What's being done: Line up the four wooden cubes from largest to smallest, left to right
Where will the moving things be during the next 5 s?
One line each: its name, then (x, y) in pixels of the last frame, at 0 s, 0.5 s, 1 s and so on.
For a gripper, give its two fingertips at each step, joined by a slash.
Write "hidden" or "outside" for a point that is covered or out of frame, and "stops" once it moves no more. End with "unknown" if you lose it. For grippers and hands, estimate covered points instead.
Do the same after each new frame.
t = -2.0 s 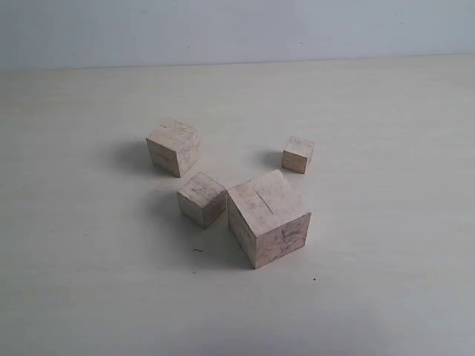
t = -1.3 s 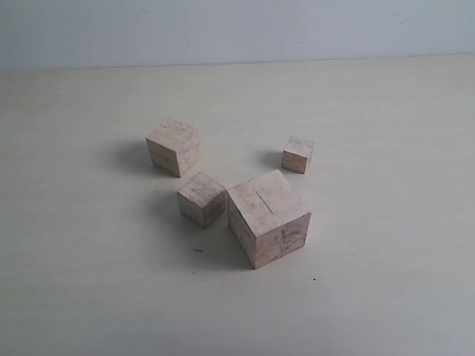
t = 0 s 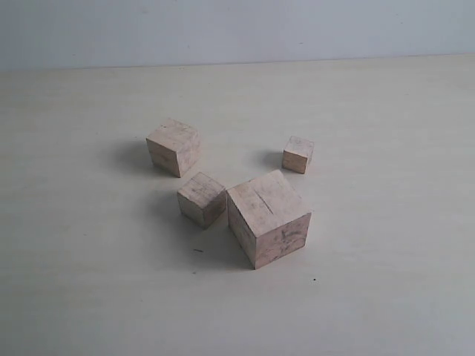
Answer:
largest wooden cube: (269, 218) (269, 218) (269, 218) (269, 218) (269, 218) (269, 218) (269, 218) (267, 217) (253, 169) (200, 130) (140, 163)
robot's right gripper: outside (303, 162)/(304, 162) (279, 140)/(279, 140) (273, 101)/(274, 101) (252, 110)/(253, 110) (235, 186)/(296, 153) (228, 217)/(296, 182) (239, 238)/(293, 211) (225, 184)/(276, 151) (175, 110)/(217, 67) (113, 193)/(113, 135)

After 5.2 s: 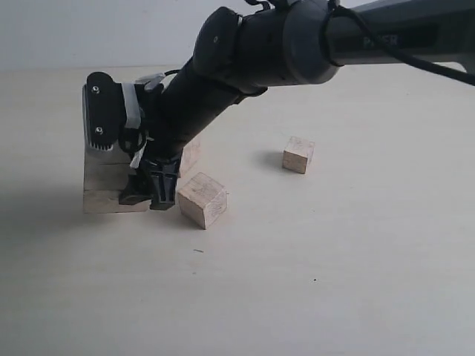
largest wooden cube: (117, 177) (143, 154) (162, 153) (154, 168) (156, 166) (152, 170) stops
second-largest wooden cube: (174, 147) (188, 139) (204, 131) (206, 130) (206, 130) (206, 130) (206, 130) (206, 130) (206, 130) (206, 130) hidden
third-largest wooden cube: (202, 200) (202, 200) (202, 200) (208, 199) (210, 199) (210, 199) (210, 199) (210, 199) (210, 199) (210, 199) (216, 186)
robot's right gripper: (122, 202)/(120, 146) (143, 181)/(147, 130) (162, 177)/(170, 132) (154, 198)/(157, 149) (159, 193)/(163, 146) (158, 193)/(163, 146) (152, 191)/(161, 141) (155, 191)/(163, 141) (136, 141)/(153, 88) (160, 184)/(161, 182) (177, 224)/(177, 223)

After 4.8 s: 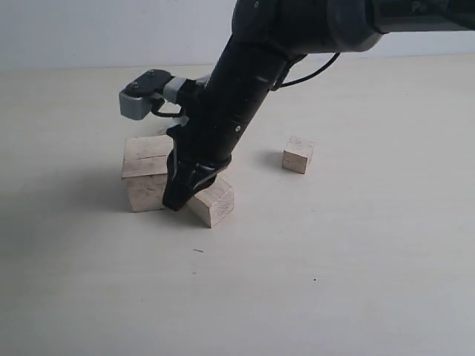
second-largest wooden cube: hidden (205, 127) (204, 125) (203, 125) (203, 125) (203, 125) (203, 125) (203, 125) (203, 125) (203, 125) (201, 104)
third-largest wooden cube: (210, 199) (224, 167) (225, 148) (223, 144) stops
robot's right gripper: (168, 207)/(168, 207) (219, 196)/(220, 196) (248, 133)/(248, 133) (217, 157)/(217, 157) (190, 179)/(190, 179) (191, 183)/(191, 183) (224, 67)/(224, 67) (194, 92)/(233, 69) (187, 93)/(230, 64) (185, 120)/(225, 89) (193, 122)/(219, 104)

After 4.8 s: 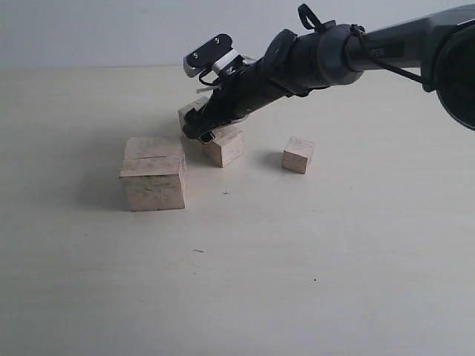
second-largest wooden cube: (203, 125) (198, 73) (218, 150) (212, 168) (206, 180) (208, 178) (209, 177) (209, 177) (209, 177) (209, 177) (205, 183)
robot's right gripper: (187, 133)/(226, 104) (188, 79)/(212, 53) (215, 157)/(217, 123) (210, 176)/(213, 143) (207, 190)/(207, 158) (205, 182)/(206, 149) (201, 171)/(206, 137) (225, 114)/(228, 107) (223, 126)/(223, 126) (215, 146)/(215, 146) (203, 148)/(203, 148)

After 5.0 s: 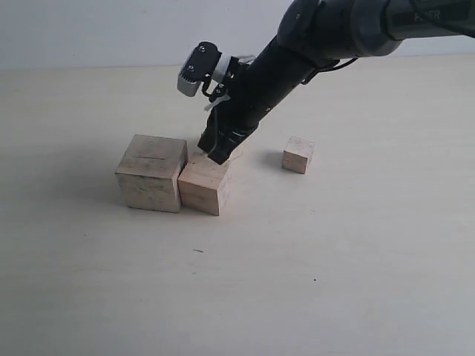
second-largest wooden cube: (205, 183) (205, 183) (205, 183) (203, 181) (201, 176) stops
third-largest wooden cube: (223, 144) (223, 144) (223, 144) (223, 144) (223, 144) (223, 144) (223, 144) (223, 144) (223, 144) (225, 139) (247, 108)
robot's right gripper: (203, 148)/(203, 148) (239, 141)/(240, 141) (248, 176)/(248, 176) (231, 176)/(231, 175) (227, 164)/(227, 164) (231, 116)/(231, 115) (203, 109)/(242, 88) (196, 122)/(234, 104) (197, 135)/(235, 116) (204, 139)/(231, 126) (217, 96)/(242, 78)

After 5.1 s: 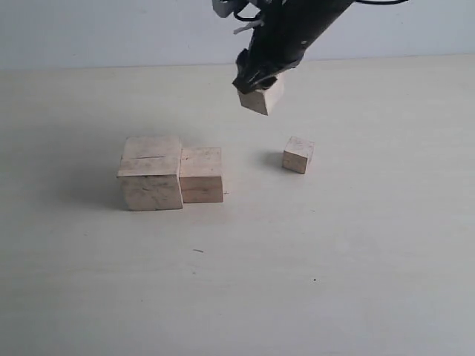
third-largest wooden cube: (260, 91) (252, 152) (252, 171) (248, 175) (245, 179) (243, 181) (243, 181) (242, 179) stops
robot's right gripper: (240, 90)/(262, 68) (243, 157)/(242, 131) (242, 175)/(242, 151) (240, 177)/(240, 153) (239, 175)/(240, 148) (274, 141)/(282, 136) (283, 179)/(284, 179) (265, 179)/(265, 179) (262, 174)/(262, 174) (267, 175)/(267, 175) (260, 184)/(260, 184)

